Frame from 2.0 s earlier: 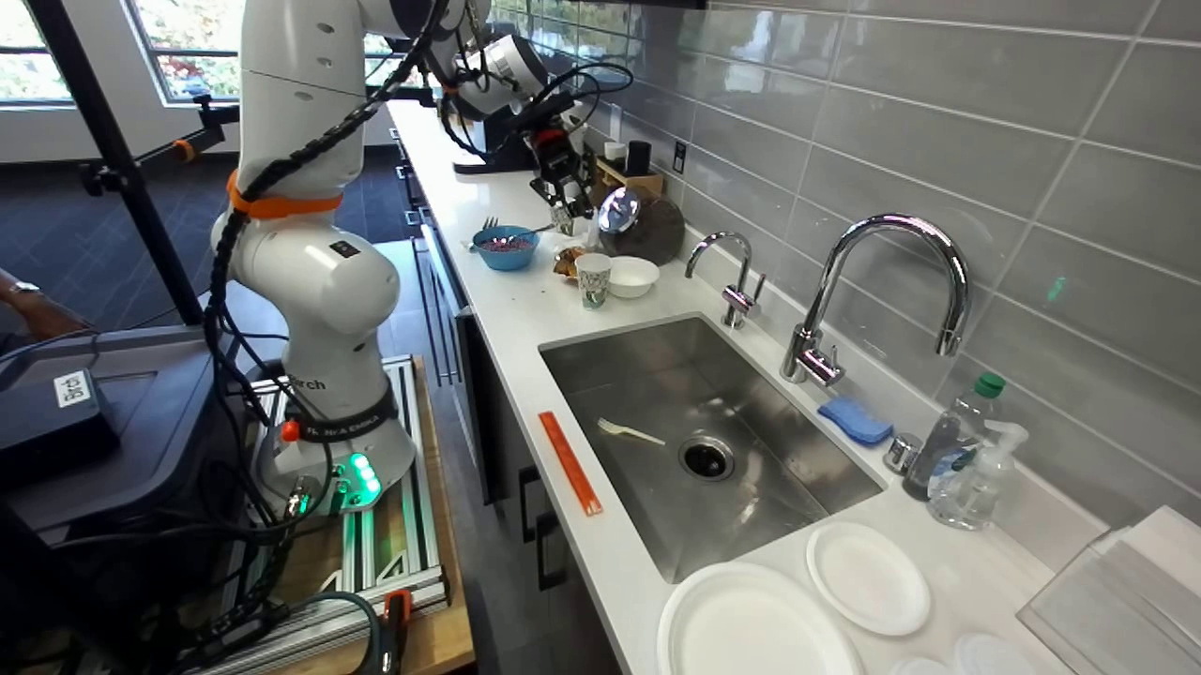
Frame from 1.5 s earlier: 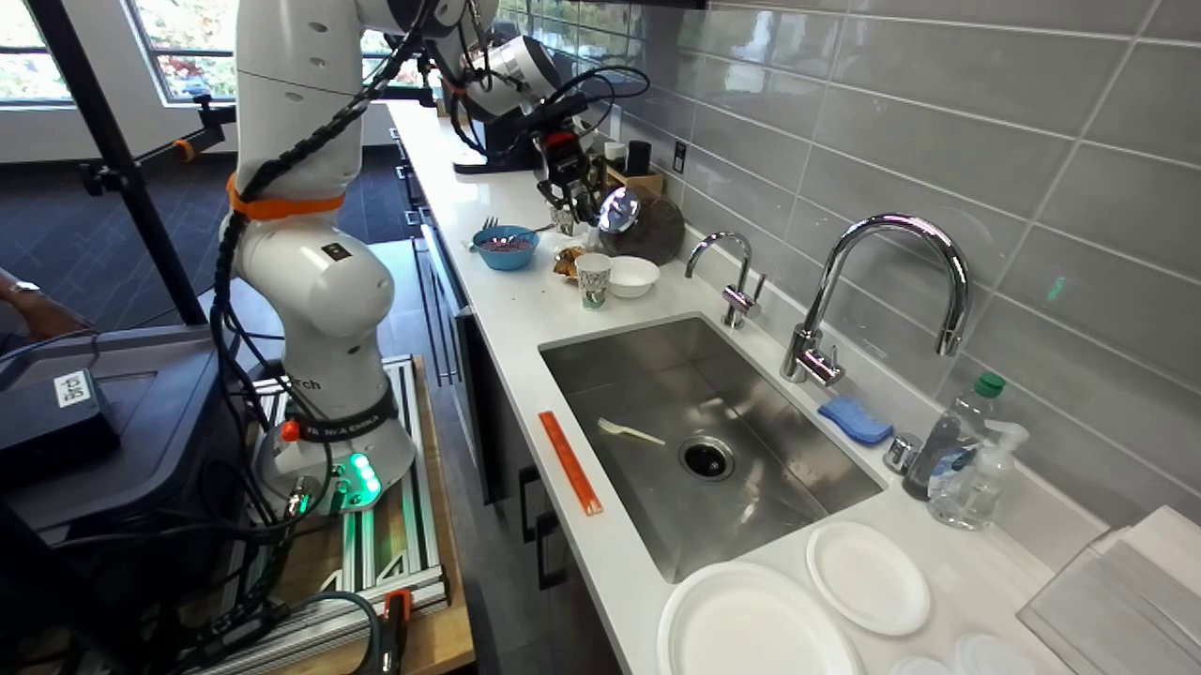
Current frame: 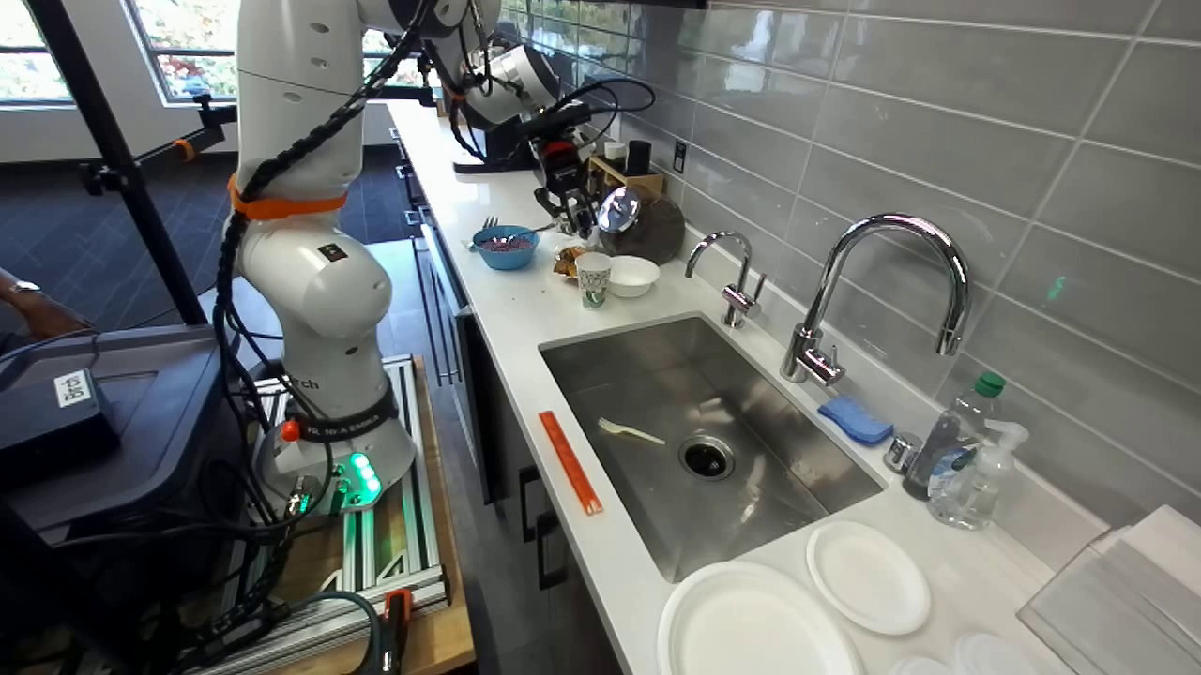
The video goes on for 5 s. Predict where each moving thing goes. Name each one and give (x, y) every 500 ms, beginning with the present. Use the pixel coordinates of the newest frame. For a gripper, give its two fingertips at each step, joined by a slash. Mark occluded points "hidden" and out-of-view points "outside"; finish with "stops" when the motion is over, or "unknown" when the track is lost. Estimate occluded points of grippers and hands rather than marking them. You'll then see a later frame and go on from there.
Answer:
gripper: (597, 222)/(578, 228) (597, 222)/(579, 228) (597, 222)/(579, 228) (596, 222)/(578, 228) (598, 221)/(576, 229) (598, 221)/(575, 229) (597, 223)/(578, 230) (596, 223)/(578, 230) (594, 221)/(576, 227) (593, 214)/(576, 221) (592, 194)/(575, 202)

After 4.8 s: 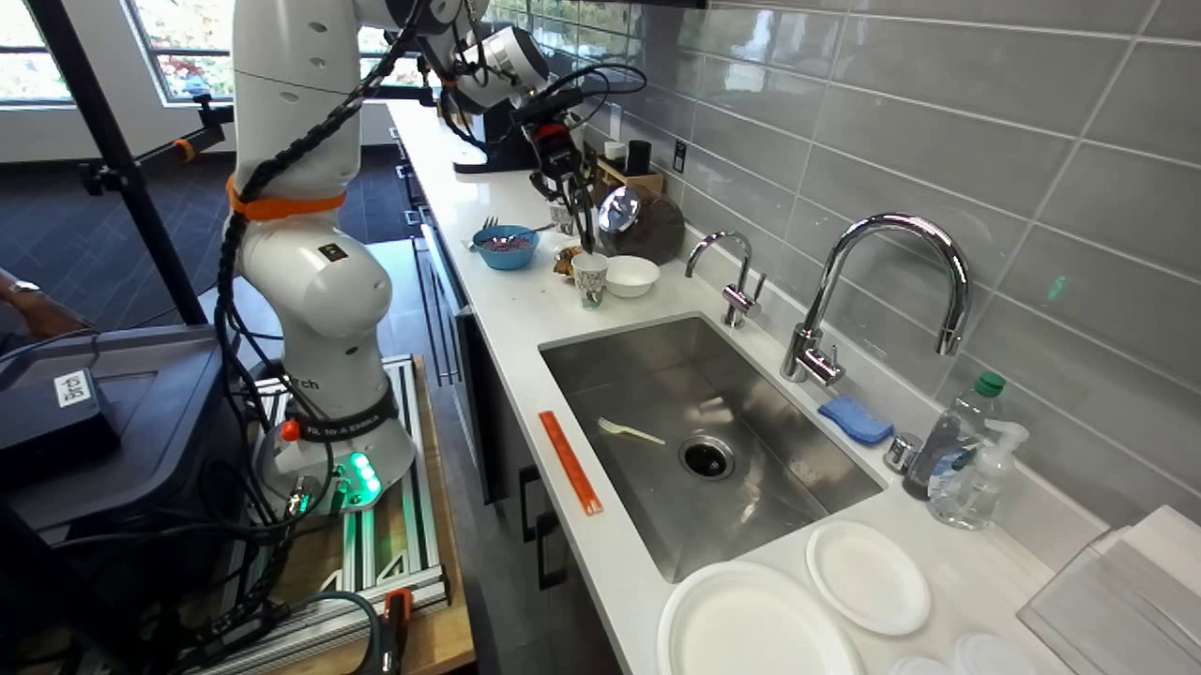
black tongs: (578, 214) (567, 212) (555, 210) (537, 231) (527, 262) (522, 285) (522, 296) (522, 303) (522, 309) stops
gripper: (593, 205)/(576, 212) (591, 186)/(573, 195) (573, 212)/(556, 220) (554, 245)/(536, 250) (542, 273)/(525, 277) (534, 297)/(517, 299) (535, 305)/(518, 306) (534, 308)/(517, 309) (542, 307)/(507, 307) (545, 303)/(505, 304) (556, 278)/(515, 282)

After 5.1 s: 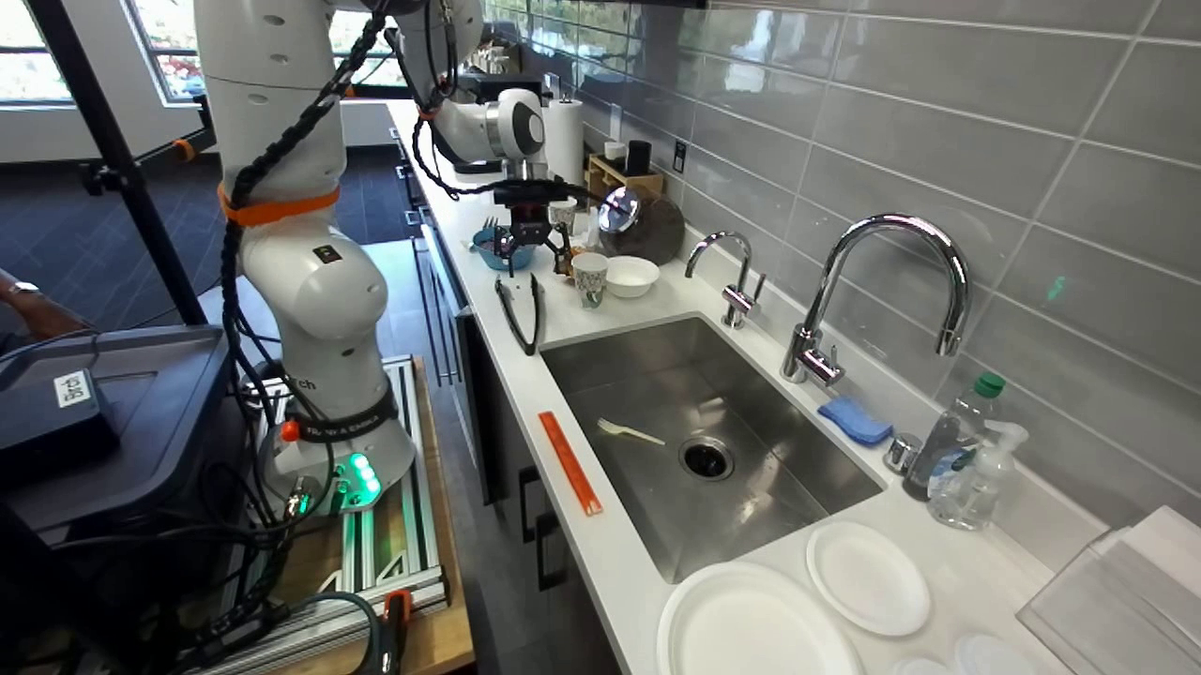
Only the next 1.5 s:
gripper: (558, 273)/(516, 277) (563, 232)/(519, 239) (550, 201)/(511, 207) (532, 183)/(504, 184)

